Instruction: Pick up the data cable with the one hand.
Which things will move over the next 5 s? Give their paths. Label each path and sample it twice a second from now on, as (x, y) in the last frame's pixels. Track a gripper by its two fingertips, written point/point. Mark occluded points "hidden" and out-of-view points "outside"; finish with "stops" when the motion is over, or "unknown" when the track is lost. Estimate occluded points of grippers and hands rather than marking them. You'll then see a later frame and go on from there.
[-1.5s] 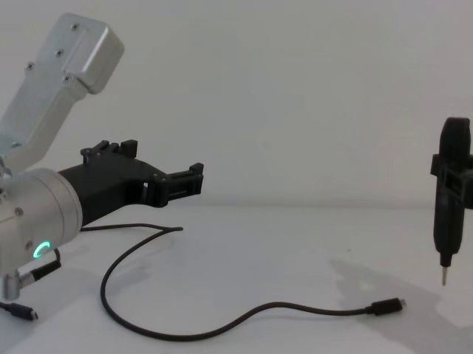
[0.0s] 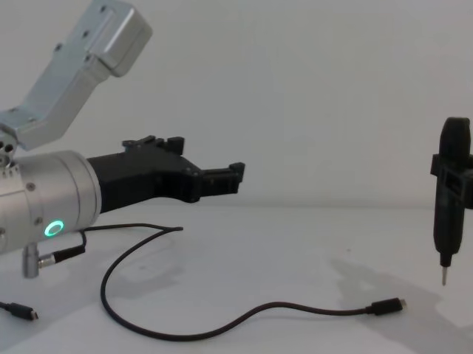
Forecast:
left gripper: (238, 176)/(177, 148) (254, 211)/(204, 178) (270, 246)/(231, 209) (275, 284)/(244, 246) (286, 305)/(254, 268) (298, 317)/(264, 281) (306, 325)/(271, 290) (308, 328)/(276, 297) (303, 326)/(281, 304) (293, 319)/(286, 309) (291, 310)/(287, 305)

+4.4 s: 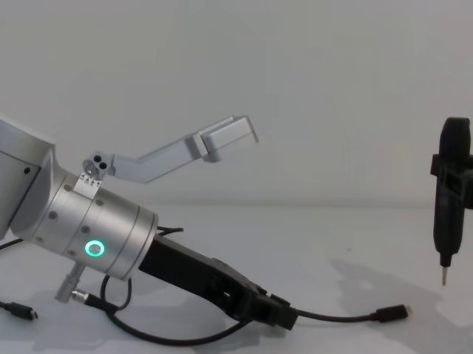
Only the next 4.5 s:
black data cable: (191, 296) (184, 297) (186, 280) (189, 266) (192, 260) stops
black voltage tester pen: (451, 194) (451, 194) (448, 172) (443, 150) (433, 133) (424, 135) (423, 137) (424, 137) (423, 140) (421, 142)
left gripper: (293, 319)/(286, 309) (290, 316)/(286, 310) (296, 287)/(292, 282) (302, 264)/(299, 259) (306, 255)/(302, 249) stops
right gripper: (438, 166)/(455, 164) (438, 166)/(455, 164) (437, 144)/(453, 142) (433, 121)/(449, 120) (423, 103)/(440, 103) (415, 105)/(432, 105) (413, 107)/(430, 107) (414, 107)/(431, 107) (412, 110)/(429, 109) (410, 111)/(427, 111)

